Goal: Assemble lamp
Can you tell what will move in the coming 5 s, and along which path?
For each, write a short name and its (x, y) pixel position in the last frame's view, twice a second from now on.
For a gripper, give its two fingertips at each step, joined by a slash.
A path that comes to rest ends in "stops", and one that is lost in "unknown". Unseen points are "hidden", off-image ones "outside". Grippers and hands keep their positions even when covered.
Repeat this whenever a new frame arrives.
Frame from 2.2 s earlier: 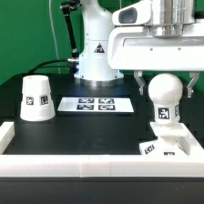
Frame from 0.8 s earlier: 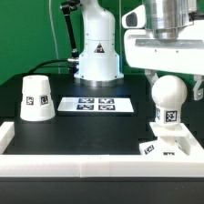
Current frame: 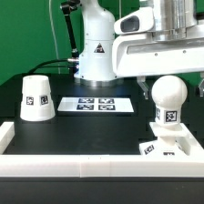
gripper: (153, 98)/(194, 96) (155, 99)/(190, 93) (162, 100)/(184, 92) (169, 102)/(177, 93) (171, 104)/(173, 96) (167, 104)/(172, 97) (158, 103)/(178, 98) (153, 101)/(182, 98) (149, 99)/(183, 100) (154, 97)/(185, 102) (158, 96)/(184, 103)

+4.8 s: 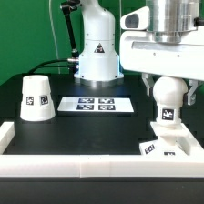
gripper: (156, 97)/(185, 102) (166, 96)/(181, 104) (170, 95)/(182, 106) (163, 94)/(191, 101) (154, 95)/(192, 96) (151, 98)/(191, 95) (157, 99)/(189, 92) (165, 102)/(180, 94) (170, 105)/(175, 96) (171, 105)/(169, 98) (166, 105)/(174, 98)

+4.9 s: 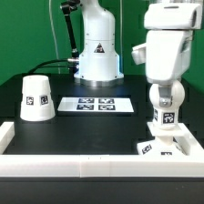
gripper: (167, 105)/(171, 98) (162, 103)/(184, 99) (155, 101)/(185, 99) (149, 99)/(183, 101) (149, 98)/(181, 103) (153, 97)/(177, 104) (160, 97)/(176, 106) (161, 95)/(192, 103) (154, 96)/(193, 97) (152, 99)/(191, 95) (154, 102)/(185, 96)

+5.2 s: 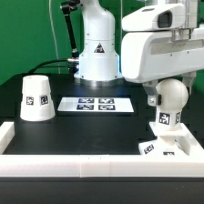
gripper: (157, 103)/(182, 96) (166, 106)/(172, 97) (173, 107)/(166, 98) (170, 109)/(164, 101) (163, 108)/(170, 102) (157, 106)/(178, 103) (154, 105)/(182, 104) (151, 103)/(184, 106) (151, 102)/(184, 107) (157, 99)/(181, 107) (162, 99)/(179, 108)

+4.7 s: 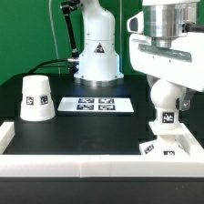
gripper: (159, 99)/(180, 107) (163, 99)/(177, 108) (165, 95)/(185, 107) (172, 87)/(201, 96) (172, 87)/(201, 96) (148, 89)/(181, 95) (93, 88)/(124, 90) (80, 88)/(110, 90) (67, 79)/(96, 80) (46, 70)/(74, 70) (44, 71)/(72, 71)

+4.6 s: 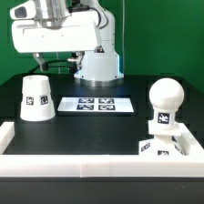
white lamp shade: (37, 98) (37, 98) (37, 98) (37, 98) (41, 98) (38, 97) (57, 91) (77, 79) (90, 72) (126, 55) (140, 48)
gripper: (47, 71)/(74, 70) (42, 70)/(70, 71) (34, 79)/(62, 79) (37, 84)/(64, 84) (46, 84)/(56, 84) (50, 84)/(52, 84) (74, 75)/(76, 75) (88, 65)/(90, 65) (106, 53)/(108, 53) (149, 31)/(151, 31) (150, 31)/(153, 31)

